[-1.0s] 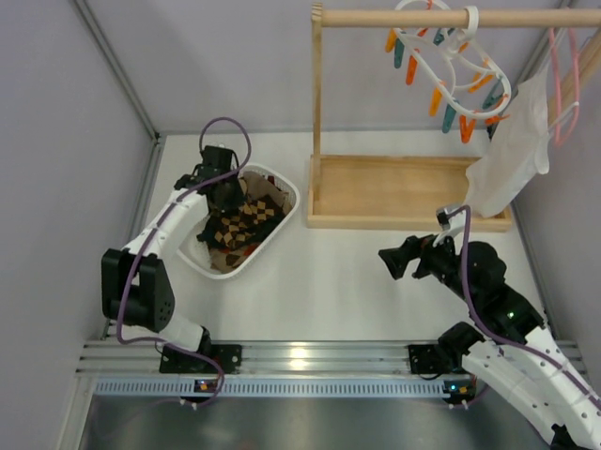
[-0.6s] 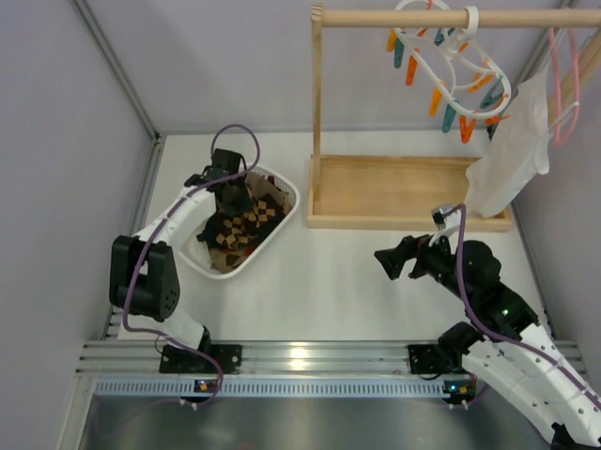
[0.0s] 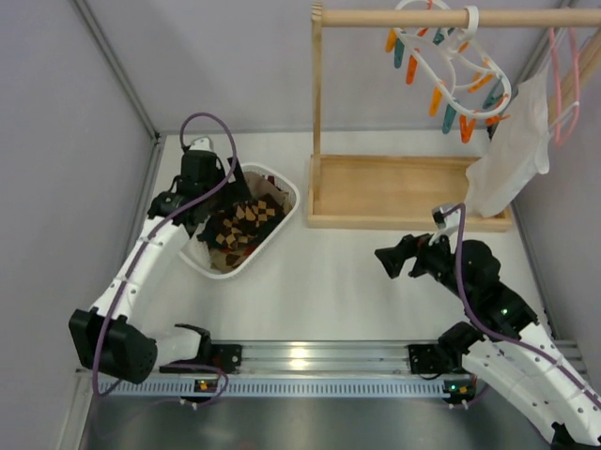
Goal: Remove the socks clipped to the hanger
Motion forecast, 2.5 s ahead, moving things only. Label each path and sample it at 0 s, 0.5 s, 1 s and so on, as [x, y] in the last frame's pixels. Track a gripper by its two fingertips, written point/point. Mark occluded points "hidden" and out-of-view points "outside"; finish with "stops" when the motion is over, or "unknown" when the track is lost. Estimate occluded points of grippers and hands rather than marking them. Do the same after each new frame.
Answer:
robot's left gripper: [217, 202]/[248, 191] [177, 222]/[213, 215] [186, 237]/[220, 232] [184, 234]/[218, 230] stops
robot's right gripper: [376, 250]/[405, 241] [404, 235]/[440, 230] [442, 232]/[485, 233] stops

